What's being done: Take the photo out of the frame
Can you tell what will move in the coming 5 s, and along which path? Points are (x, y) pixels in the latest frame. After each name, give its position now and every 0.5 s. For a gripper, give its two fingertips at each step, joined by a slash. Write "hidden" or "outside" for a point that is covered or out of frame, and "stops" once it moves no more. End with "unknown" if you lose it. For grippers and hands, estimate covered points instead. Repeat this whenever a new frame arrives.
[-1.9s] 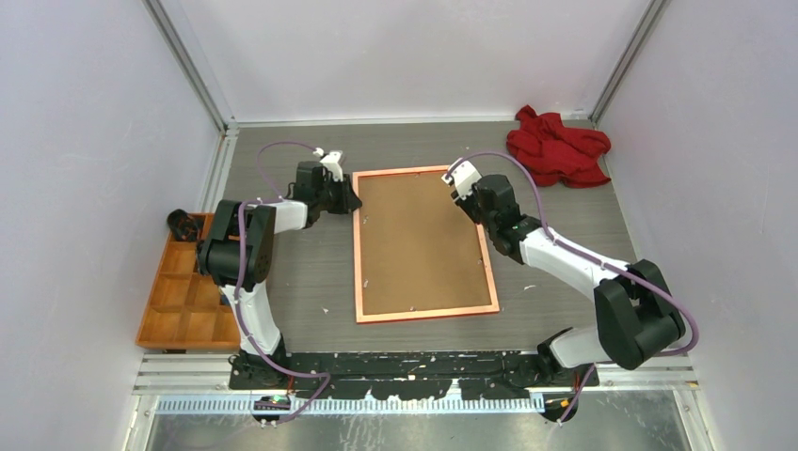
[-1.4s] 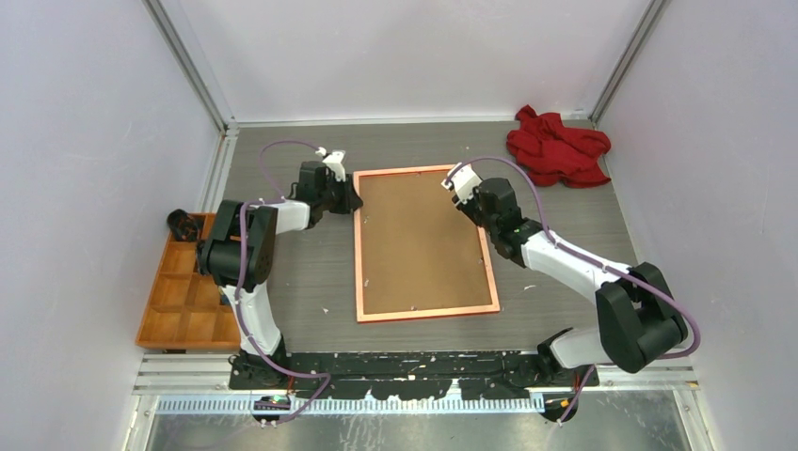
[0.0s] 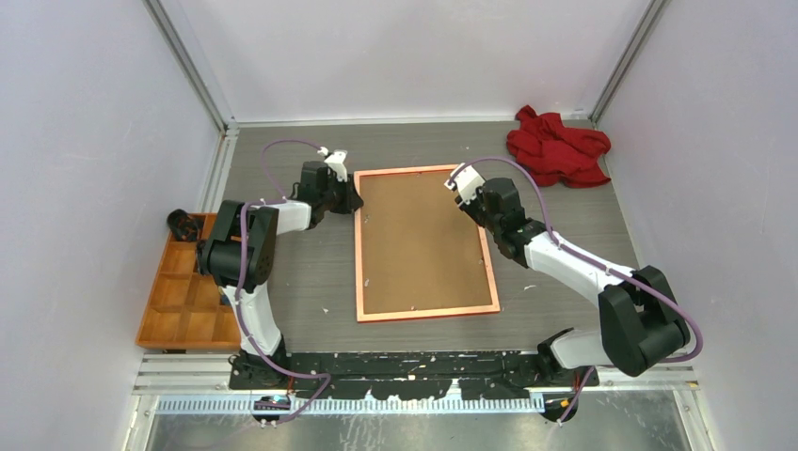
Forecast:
small screwdriver: (465, 204) (465, 204) (470, 209) (475, 215) (479, 218) (480, 217) (483, 216) (489, 218) (497, 240) (504, 270) (501, 268)
robot's right gripper: (475, 203)/(485, 195) (475, 202)/(484, 193) (474, 203)/(483, 194) (480, 207)/(489, 199) (480, 214)/(488, 205) (481, 215)/(490, 206) (487, 214)/(495, 206) (488, 216)/(497, 207) (500, 244)/(507, 232) (506, 276)/(513, 264) (500, 266)/(507, 256)

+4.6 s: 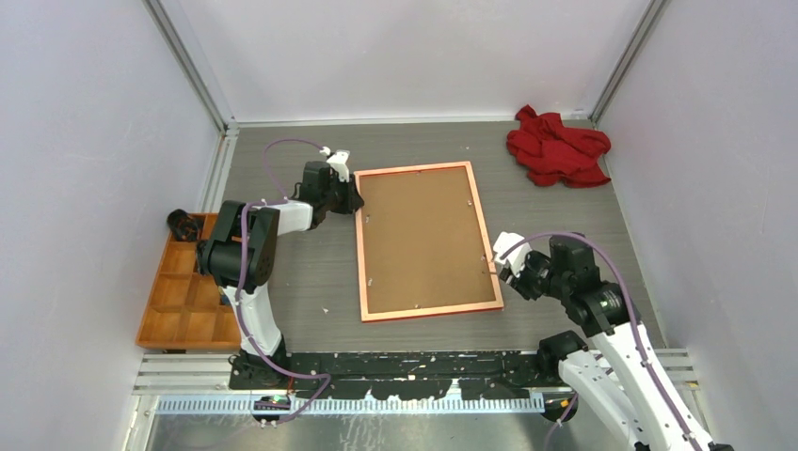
small screwdriver: (505, 274) (500, 265) (496, 260) (496, 261) (494, 262) stops
robot's right gripper: (503, 278)/(510, 267) (501, 261)/(509, 250) stops

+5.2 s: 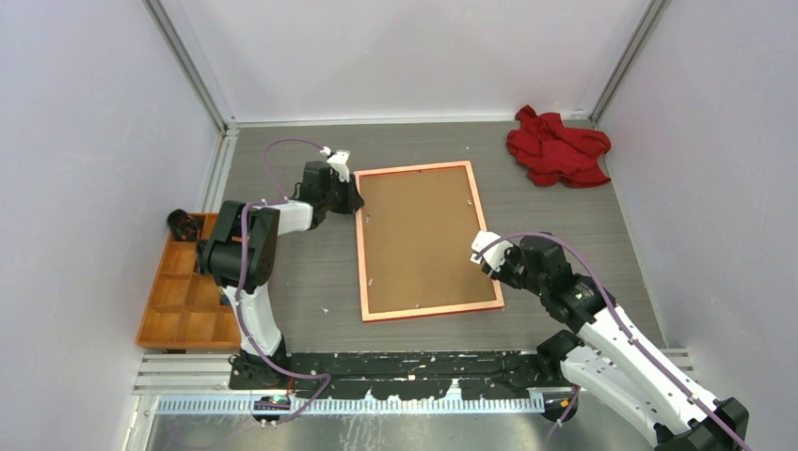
small screwdriver: (490, 268) (490, 268) (490, 268) (490, 268) (489, 268) (489, 265) (491, 262) (492, 256) (494, 249) stops
robot's left gripper: (357, 201)/(363, 202) (357, 201)/(363, 202) (357, 201)/(363, 202) (357, 201)/(363, 202) (357, 201)/(363, 202) (357, 201)/(363, 202) (357, 201)/(363, 202) (357, 201)/(363, 202) (354, 203)/(359, 203) (341, 162)/(364, 170) (354, 150)/(371, 170)
robot's right gripper: (497, 264)/(503, 253) (496, 265)/(503, 253) (496, 265)/(502, 253) (496, 265)/(502, 253) (493, 263)/(499, 252) (492, 262)/(499, 251) (493, 261)/(500, 250) (497, 256)/(505, 245) (504, 242)/(513, 233) (507, 239)/(516, 230) (510, 238)/(519, 229)

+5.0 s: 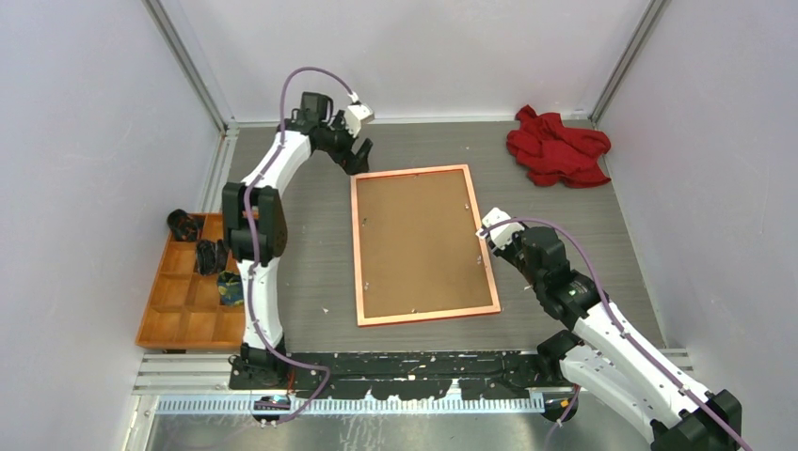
wooden picture frame: (419, 244) (419, 244) (419, 244) (419, 244) (416, 242) (399, 238) stops
robot's left gripper: (354, 149)/(370, 169) (359, 161)/(372, 182) (356, 167)/(368, 187) (357, 169)/(366, 187) (349, 171)/(356, 180) (318, 181)/(328, 185) (297, 165)/(321, 172) (302, 193)/(314, 223) (342, 232)/(331, 265) (347, 255)/(327, 281) (350, 264)/(335, 280)

